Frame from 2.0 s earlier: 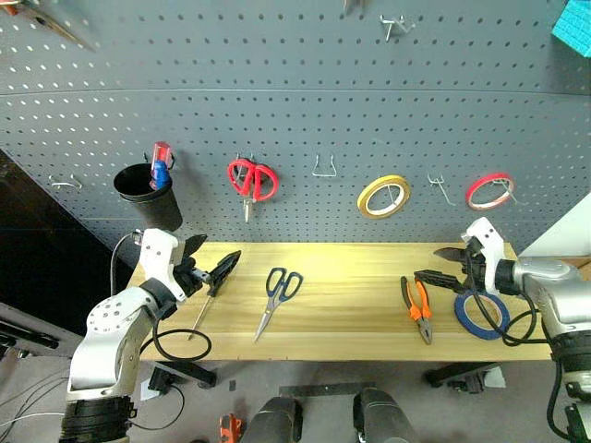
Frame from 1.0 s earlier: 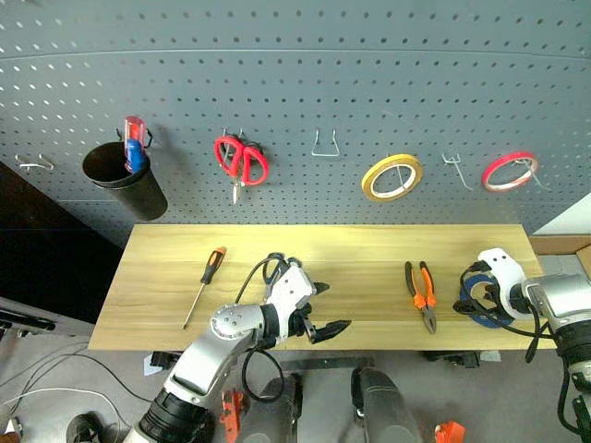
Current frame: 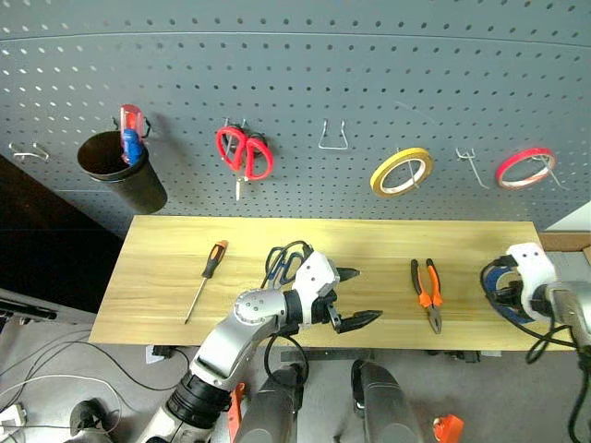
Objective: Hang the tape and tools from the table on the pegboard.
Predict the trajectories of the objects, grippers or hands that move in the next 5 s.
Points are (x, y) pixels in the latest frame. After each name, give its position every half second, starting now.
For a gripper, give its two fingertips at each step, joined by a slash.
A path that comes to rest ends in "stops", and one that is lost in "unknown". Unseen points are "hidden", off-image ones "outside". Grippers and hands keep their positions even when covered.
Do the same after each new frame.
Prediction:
blue tape roll: (513, 293) (495, 223) (455, 177) (422, 175) (427, 176) (430, 176) (438, 175) (443, 172) hidden (458, 182) (457, 182)
orange and black pliers: (428, 293) (408, 283) (400, 281) (404, 285) (410, 288) (412, 288) (414, 287) (414, 280) (372, 138) (318, 80) (319, 92)
blue-handled scissors: (281, 276) (263, 281) (258, 286) (262, 286) (267, 285) (269, 284) (269, 280) (270, 277) (276, 276) stops
orange and black screwdriver: (208, 276) (189, 290) (183, 298) (188, 297) (194, 293) (197, 288) (197, 284) (196, 282) hidden hidden hidden
left gripper: (360, 272)/(382, 312) (358, 230)/(384, 263) (341, 217)/(369, 247) (331, 221)/(361, 250) (327, 247)/(352, 280) (313, 306)/(332, 344) (311, 306)/(332, 344) (292, 264)/(322, 292) (260, 205)/(307, 229) (247, 192)/(299, 215) (245, 195)/(297, 217)
right gripper: (495, 292)/(489, 296) (476, 234)/(465, 240) (440, 188)/(425, 196) (416, 195)/(398, 204) (439, 237)/(409, 253) (408, 277)/(390, 292) (411, 284)/(399, 293) (417, 286)/(407, 293) (373, 157)/(360, 178) (327, 97)/(304, 116) (327, 107)/(300, 125)

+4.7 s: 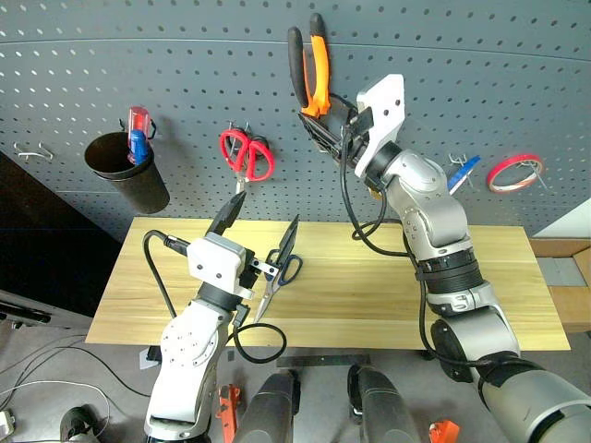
blue tape roll: (458, 182) (457, 183) (455, 183) (450, 185) (443, 186) (443, 184) (442, 181) (441, 179) (455, 185) (449, 187) (443, 189)
orange and black pliers: (312, 81) (323, 99) (333, 116) (340, 129) (339, 134) (338, 132) (337, 130) (334, 128) (349, 129) (344, 134) (339, 139)
blue-handled scissors: (279, 279) (279, 279) (280, 279) (279, 281) (276, 283) (276, 282) (274, 278) (266, 256) (253, 217) (249, 203) (245, 190)
left gripper: (246, 191)/(298, 214) (245, 198)/(295, 219) (244, 205)/(293, 225) (249, 236)/(289, 250) (256, 287)/(287, 292) (261, 293)/(283, 297) (265, 292)/(276, 295) (255, 274)/(261, 277) (244, 236)/(254, 240) (243, 222)/(253, 225) (241, 208)/(252, 211)
right gripper: (321, 95)/(298, 113) (331, 115)/(301, 133) (341, 136)/(304, 153) (345, 190)/(315, 214) (338, 269)/(324, 307) (335, 269)/(319, 306) (334, 255)/(316, 291) (332, 229)/(313, 266) (319, 205)/(304, 248) (319, 190)/(302, 233) (318, 176)/(300, 218)

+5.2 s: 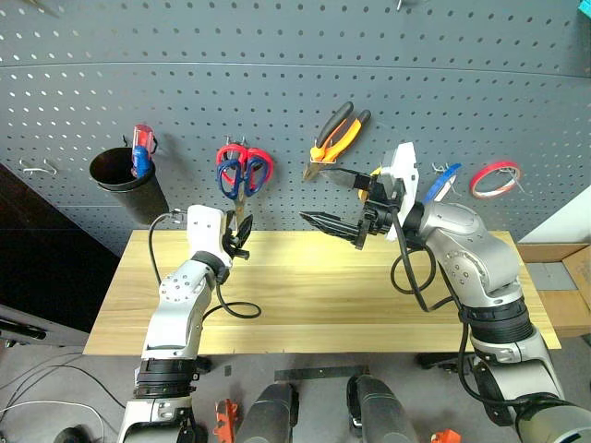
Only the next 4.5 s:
blue tape roll: (439, 188) (443, 186) (449, 182) (456, 174) (461, 173) (457, 169) (467, 196) (450, 210) (438, 209) (432, 206)
orange and black pliers: (336, 140) (339, 135) (341, 127) (344, 114) (347, 112) (342, 108) (364, 136) (347, 163) (336, 167) (333, 166)
blue-handled scissors: (241, 186) (240, 184) (239, 180) (232, 172) (234, 168) (228, 167) (263, 179) (267, 196) (258, 202) (251, 202)
orange and black screwdriver: hidden hidden (202, 280) (199, 273) (199, 268) (209, 281) (139, 118) (98, 74) (124, 118) (142, 169)
left gripper: (231, 210)/(252, 215) (203, 246)/(227, 251) (181, 274)/(208, 279) (187, 270)/(213, 274) (194, 266)/(202, 268) (205, 279)/(216, 282) (139, 132)/(152, 132) (93, 85)/(113, 85) (119, 123)/(136, 122) (115, 140)/(155, 142)
right gripper: (318, 172)/(299, 214) (312, 200)/(293, 241) (308, 226)/(289, 266) (313, 238)/(293, 277) (314, 240)/(295, 279) (303, 226)/(291, 275) (280, 189)/(267, 244) (284, 141)/(256, 187) (286, 135)/(258, 179) (291, 140)/(262, 185)

